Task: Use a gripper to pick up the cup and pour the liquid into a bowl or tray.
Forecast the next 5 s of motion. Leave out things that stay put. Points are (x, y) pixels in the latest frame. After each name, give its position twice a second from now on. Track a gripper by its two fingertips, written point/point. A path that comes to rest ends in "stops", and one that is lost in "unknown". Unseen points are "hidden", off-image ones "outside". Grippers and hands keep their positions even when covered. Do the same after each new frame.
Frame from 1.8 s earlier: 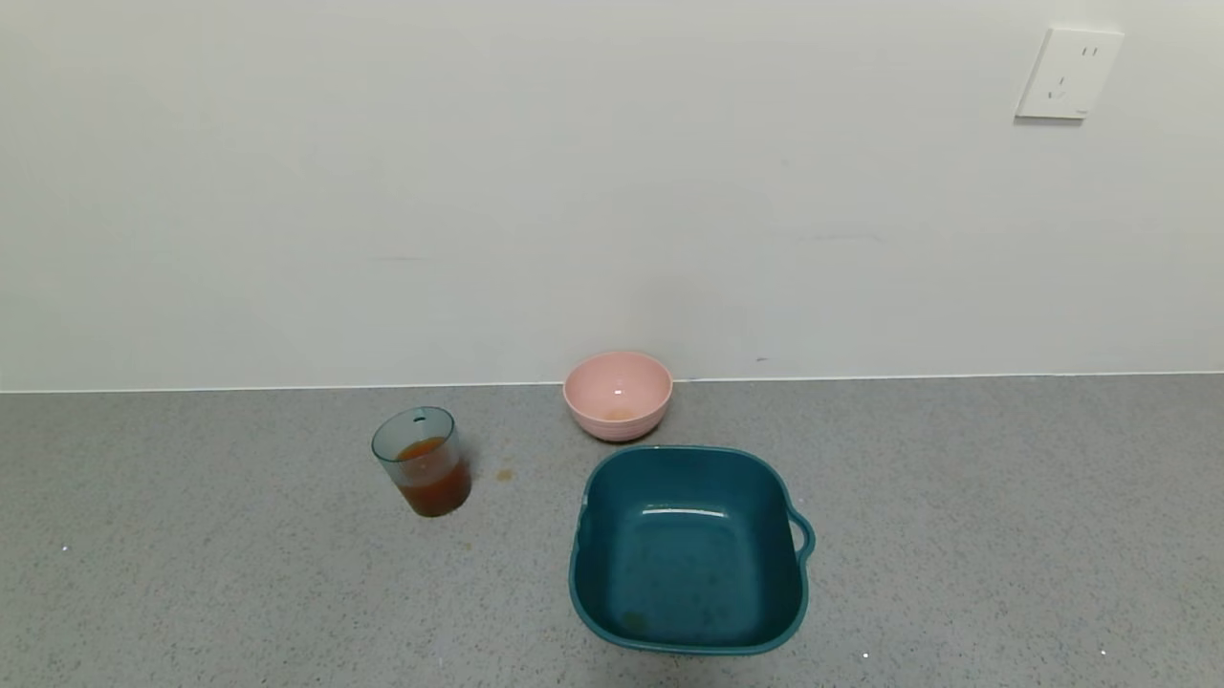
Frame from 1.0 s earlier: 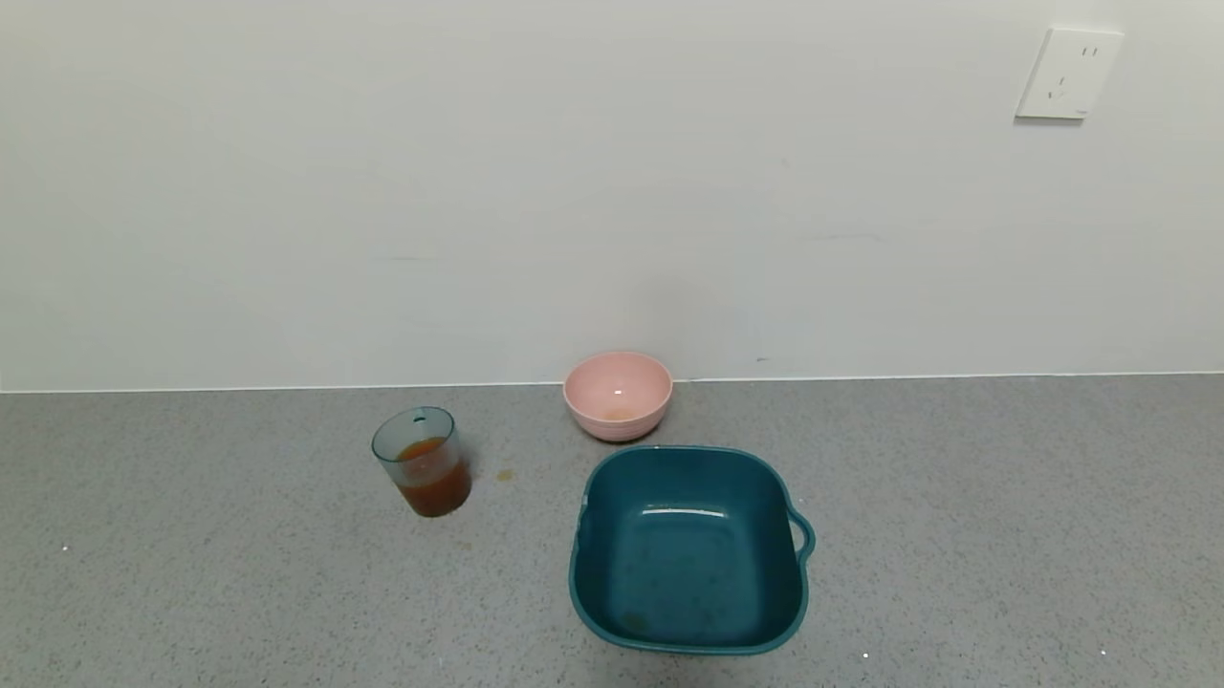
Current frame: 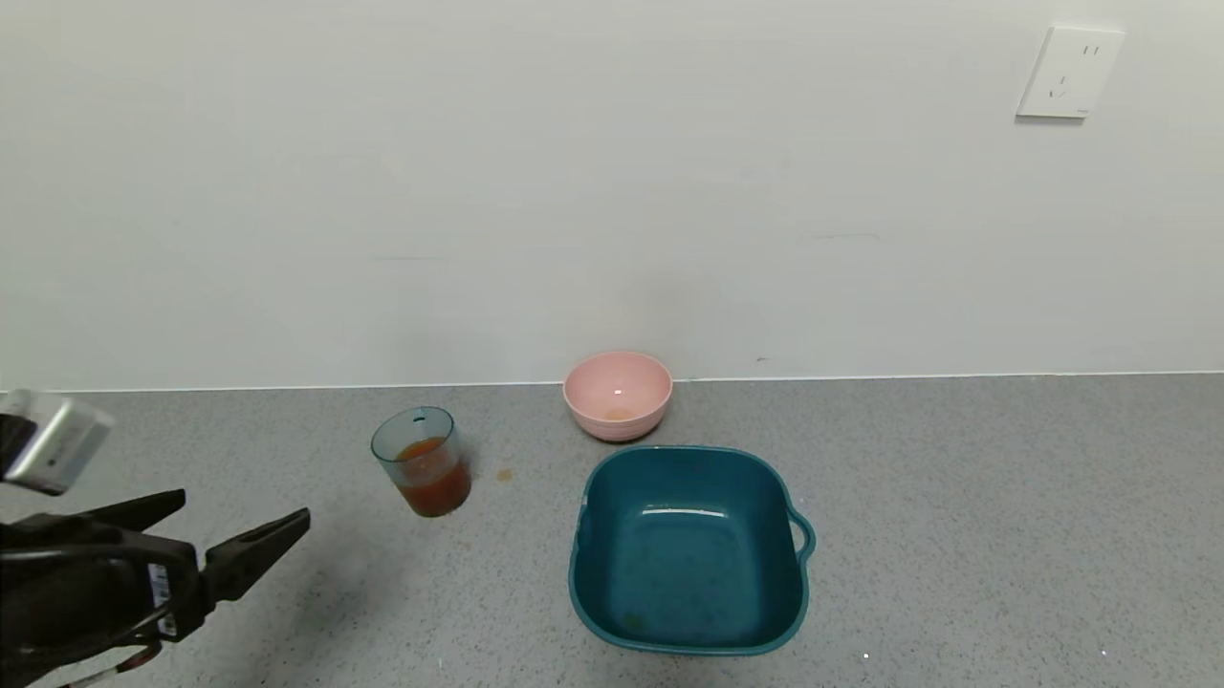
robot's left gripper: (176, 497)/(299, 512) (262, 519)/(364, 538) (315, 509)/(405, 528) (349, 479)/(432, 494) (374, 477)/(452, 486) (380, 466)/(459, 473) (386, 473)/(463, 479) (389, 473)/(465, 479) (393, 469)/(469, 476) (404, 468)/(460, 473) (402, 464)/(457, 469)

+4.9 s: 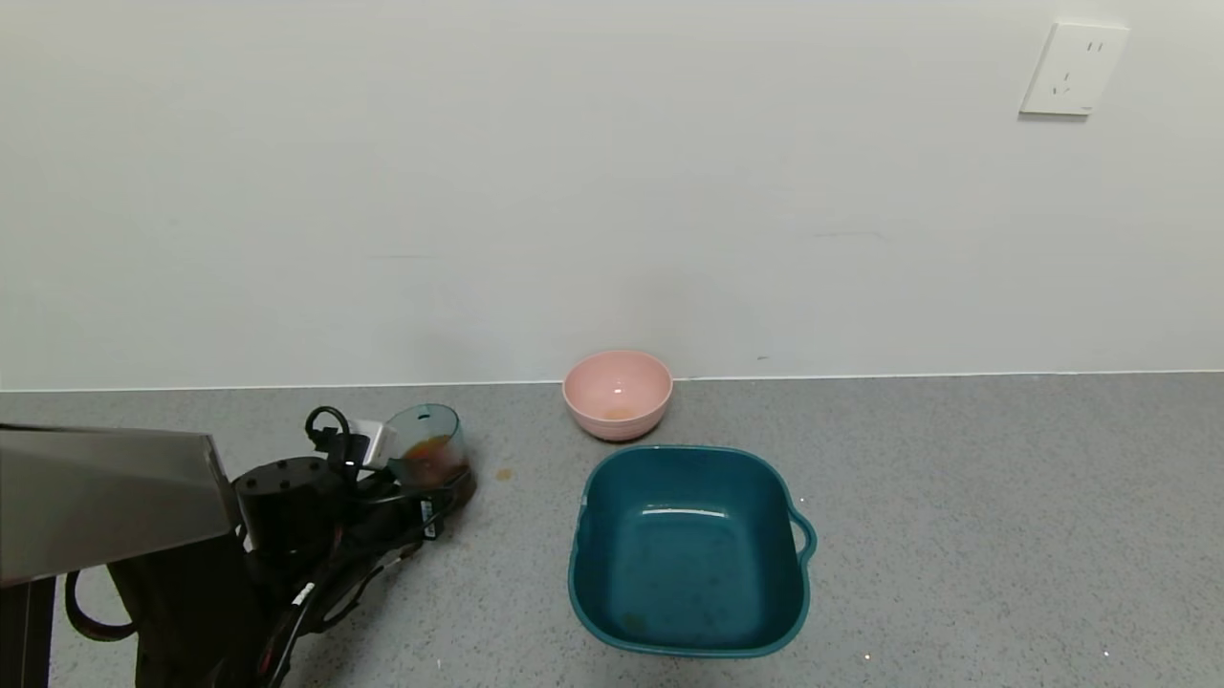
translucent blue cup: (428, 457) (425, 415) (422, 372) (438, 335) (470, 322) (498, 329) (514, 335) (527, 338) (536, 339) (542, 335) (546, 337)
robot's left gripper: (402, 466)/(458, 470) (398, 451)/(455, 456) (385, 390)/(447, 397) (408, 340)/(470, 350) (432, 315)/(490, 334) (462, 324)/(516, 346) (481, 329)/(531, 354) (496, 330)/(543, 360) (502, 330)/(547, 362) (511, 321)/(554, 356) (515, 330)/(553, 370)

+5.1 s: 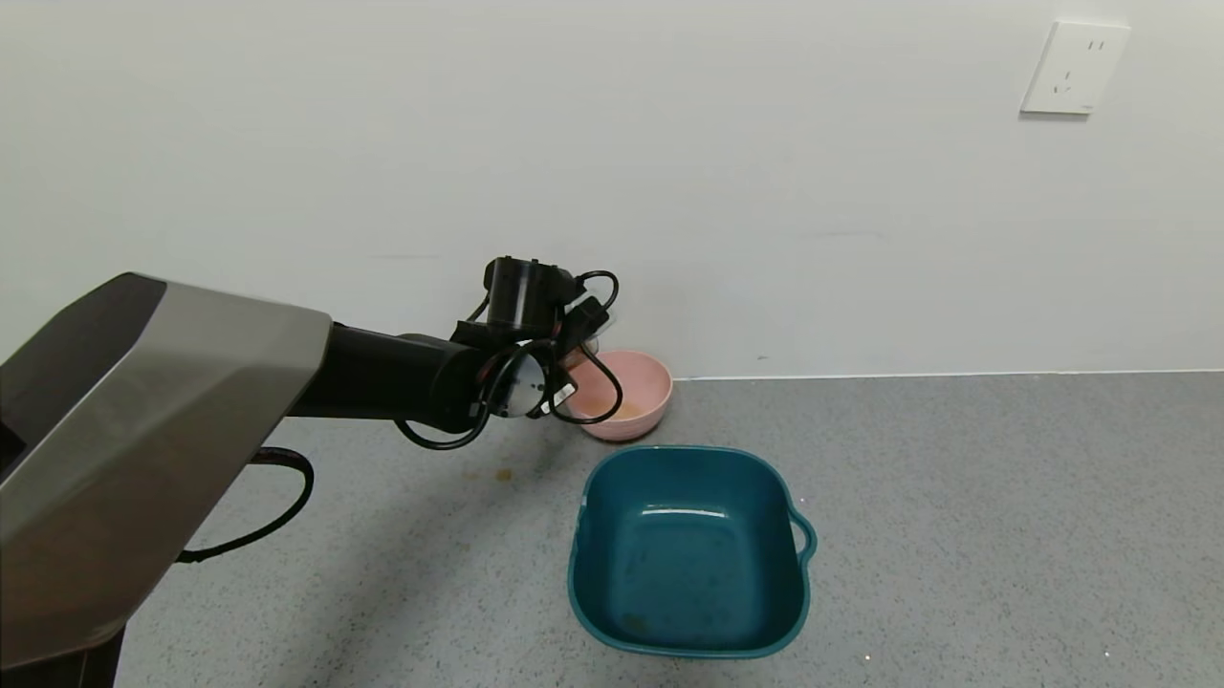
translucent blue cup: (547, 338) (552, 342) (551, 338) (549, 333) (547, 330) (550, 322) (553, 319) (558, 321) (558, 318) (560, 314) (557, 300)
robot's left gripper: (515, 329)/(551, 371) (518, 332)/(548, 377) (515, 326)/(538, 374) (514, 318)/(529, 369) (520, 308)/(526, 362) (533, 296)/(532, 351) (537, 294)/(529, 351) (545, 295)/(535, 352) (545, 292)/(536, 349) (548, 286)/(539, 343) (546, 268)/(543, 325)

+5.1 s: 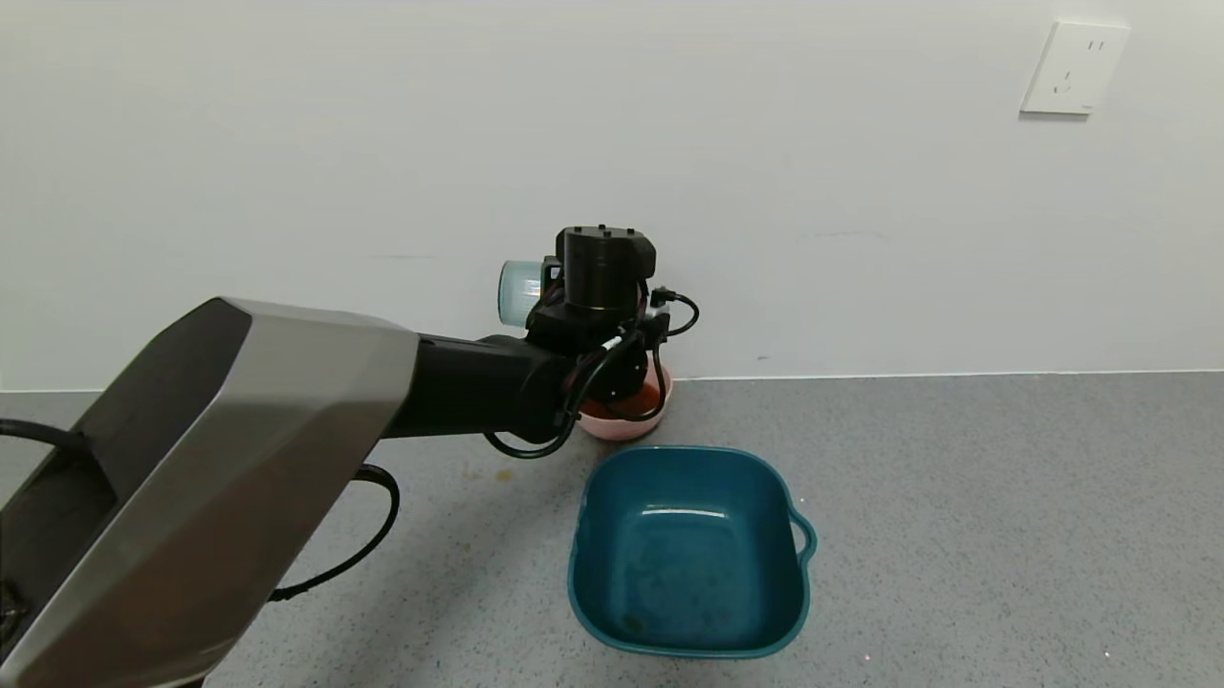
translucent blue cup: (557, 298) (537, 310) (517, 323) (495, 336) (438, 357) (388, 365) (389, 378) (399, 399) (410, 420) (415, 430) (419, 438)
robot's left gripper: (544, 265)/(543, 323) (527, 275)/(546, 329) (498, 301)/(533, 349) (451, 323)/(504, 356) (396, 358)/(458, 375) (355, 370)/(418, 377) (359, 384)/(419, 387) (376, 410)/(431, 412) (386, 429)/(440, 431) (391, 439)/(444, 441) (395, 447)/(448, 450)

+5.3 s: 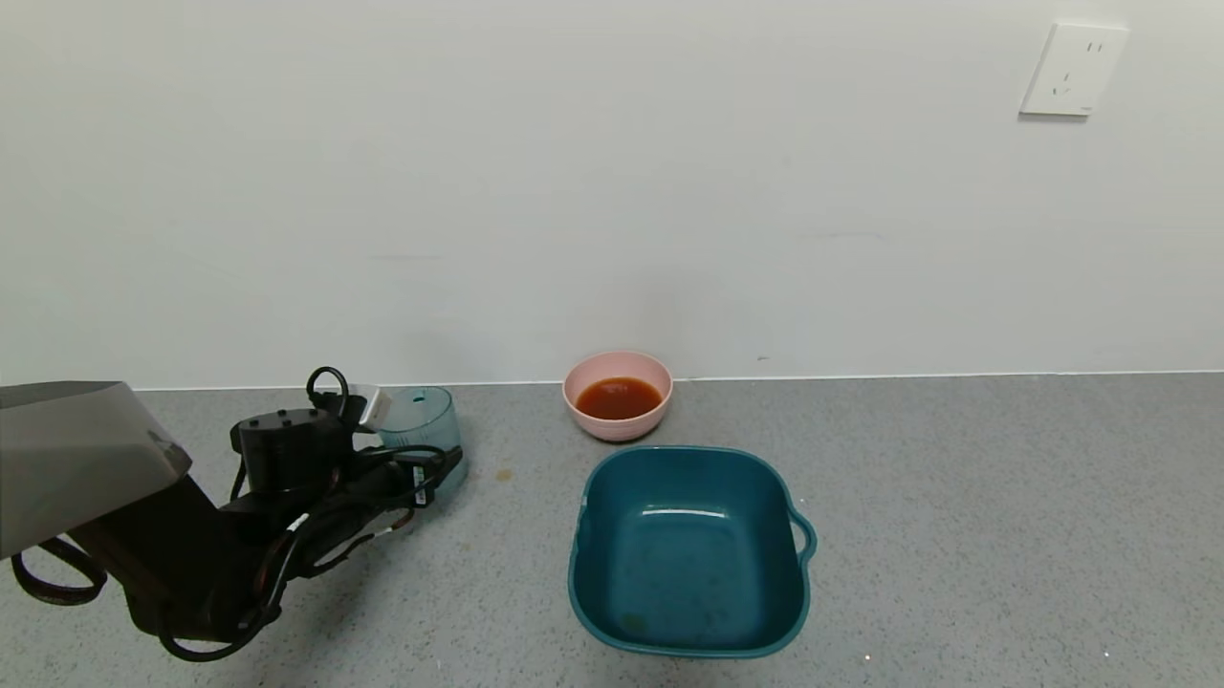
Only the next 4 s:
robot's left gripper: (395, 448)/(450, 451) (389, 447)/(456, 451) (384, 446)/(456, 450) (358, 440)/(437, 447) (294, 423)/(390, 431) (187, 462)/(307, 473) outside/(118, 591) outside outside

